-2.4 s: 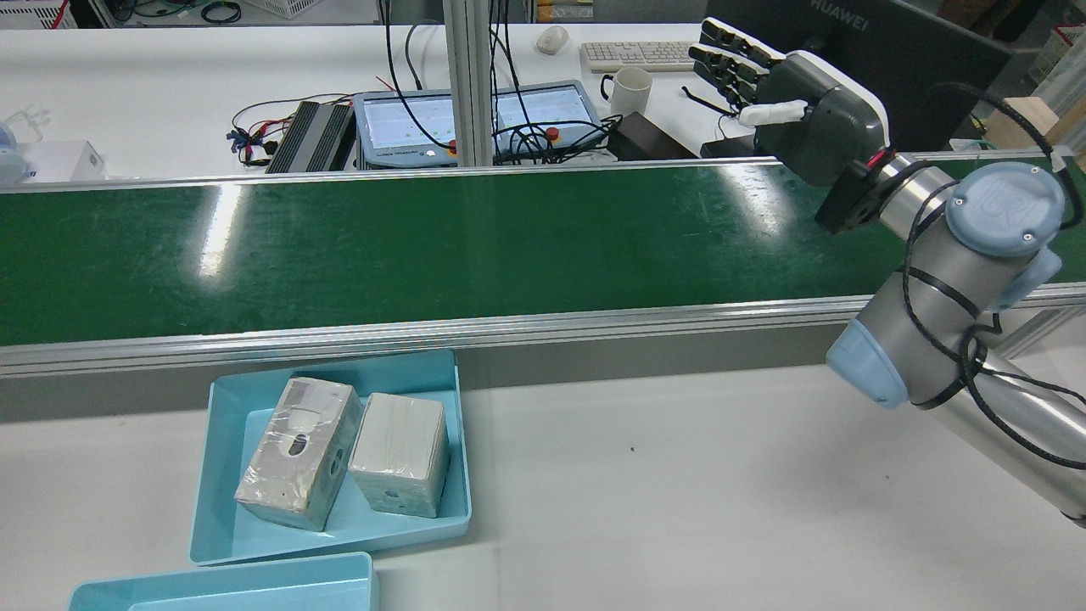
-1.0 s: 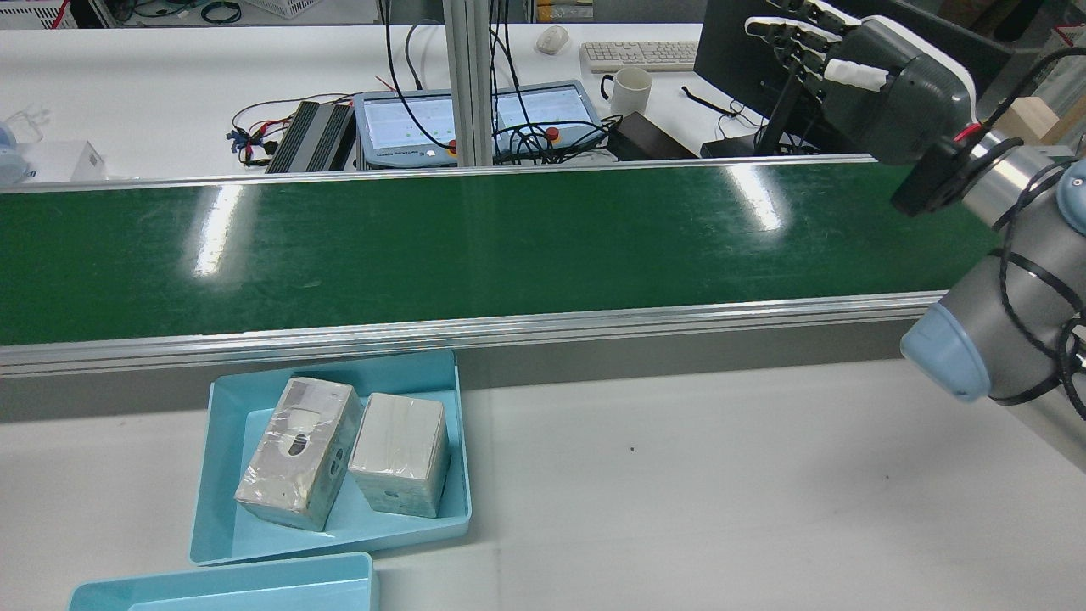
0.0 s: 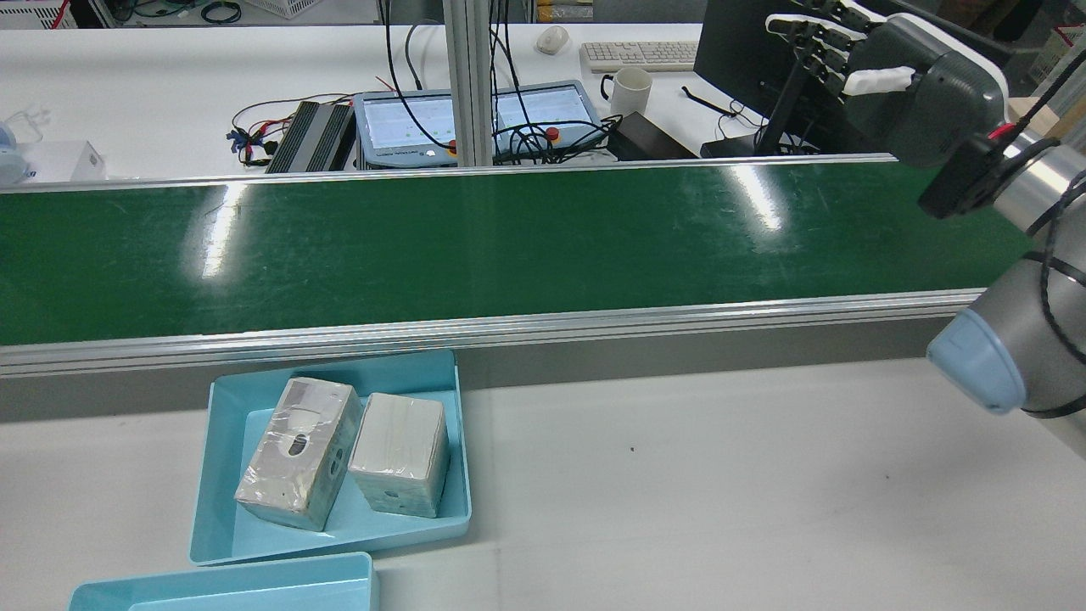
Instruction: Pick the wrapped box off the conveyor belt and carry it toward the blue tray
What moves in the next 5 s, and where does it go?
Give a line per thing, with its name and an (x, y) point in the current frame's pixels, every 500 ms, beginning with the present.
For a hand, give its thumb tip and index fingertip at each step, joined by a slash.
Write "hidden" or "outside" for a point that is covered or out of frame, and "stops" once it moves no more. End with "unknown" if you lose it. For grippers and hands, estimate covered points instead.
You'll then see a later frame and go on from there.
plastic-wrapped white box: hidden hidden (10, 261) (19, 251) (35, 241) (57, 236) (84, 233) (116, 232) (152, 230) (188, 228) (224, 227)
five-fingered robot hand: (845, 87)/(767, 24) (863, 89)/(782, 29) (881, 91)/(797, 34) (875, 98)/(789, 41) (863, 99)/(782, 39) (876, 97)/(787, 45) (875, 97)/(787, 49) (820, 107)/(761, 44) (740, 131)/(714, 57) (676, 165)/(656, 91) (608, 200)/(592, 123)

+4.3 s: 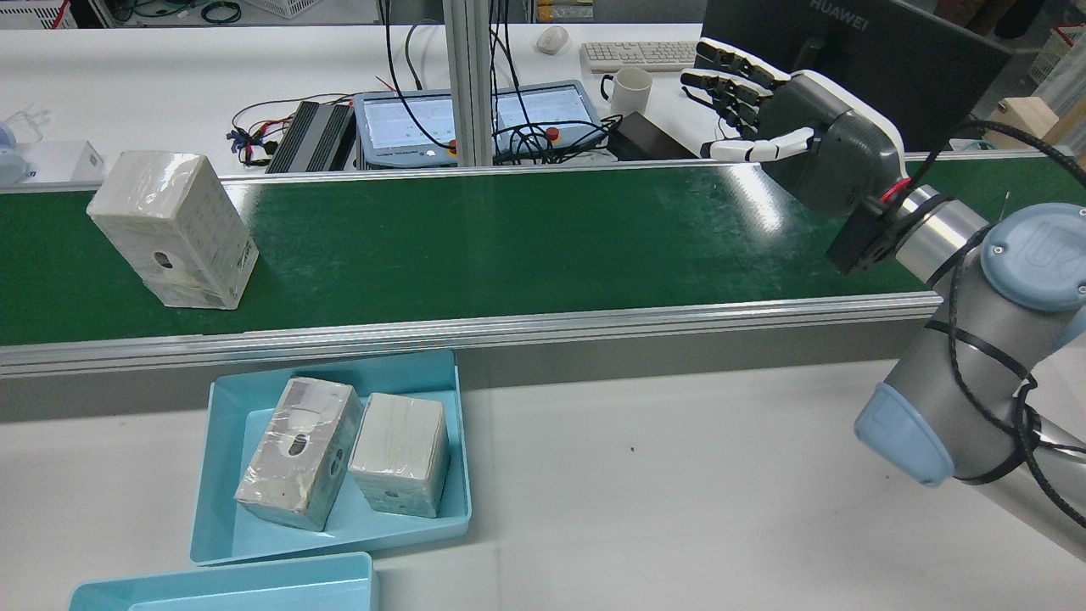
plastic-wrapped white box: (173, 229) (210, 227) (246, 226) (282, 224) (316, 223) (350, 221) (384, 220) (417, 219) (452, 217) (479, 218) (490, 221)
five-fingered robot hand: (703, 151)/(682, 78) (635, 186)/(617, 110) (568, 221)/(553, 143) (557, 236)/(542, 150) (554, 237)/(540, 152) (552, 234)/(541, 154) (554, 233)/(543, 155) (558, 235)/(545, 156) (537, 243)/(539, 148) (497, 253)/(509, 165) (483, 257)/(506, 169)

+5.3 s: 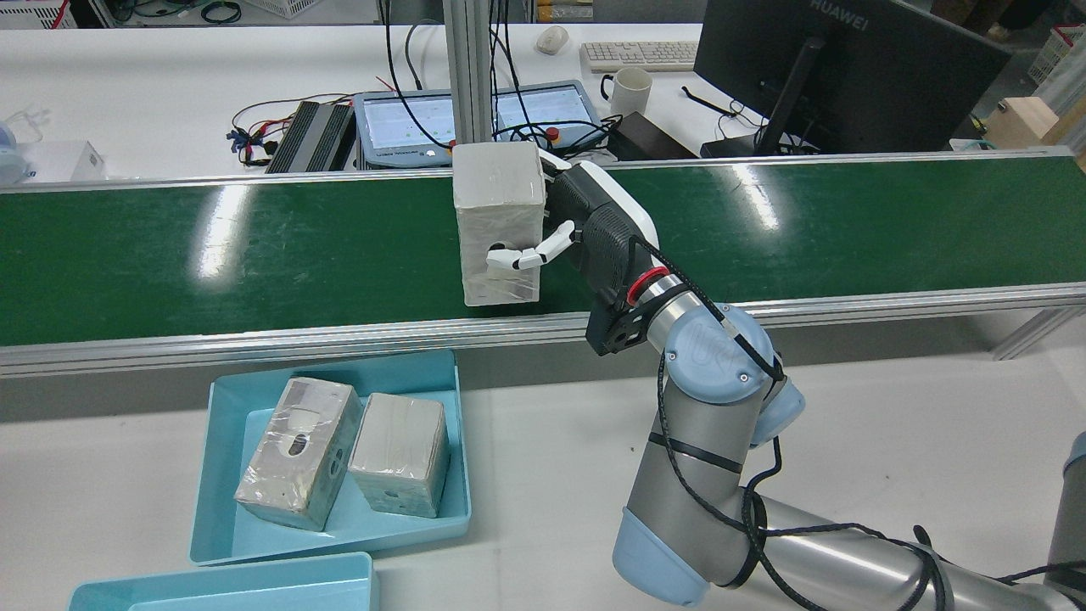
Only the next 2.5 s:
plastic-wrapped white box: (499, 222) (454, 247) (373, 289) (305, 346) (274, 405) (243, 465)
five-fingered robot hand: (489, 258)/(514, 165) (439, 276)/(461, 173) (356, 320)/(374, 210) (313, 358)/(329, 235) (328, 374)/(340, 231) (343, 390)/(352, 226)

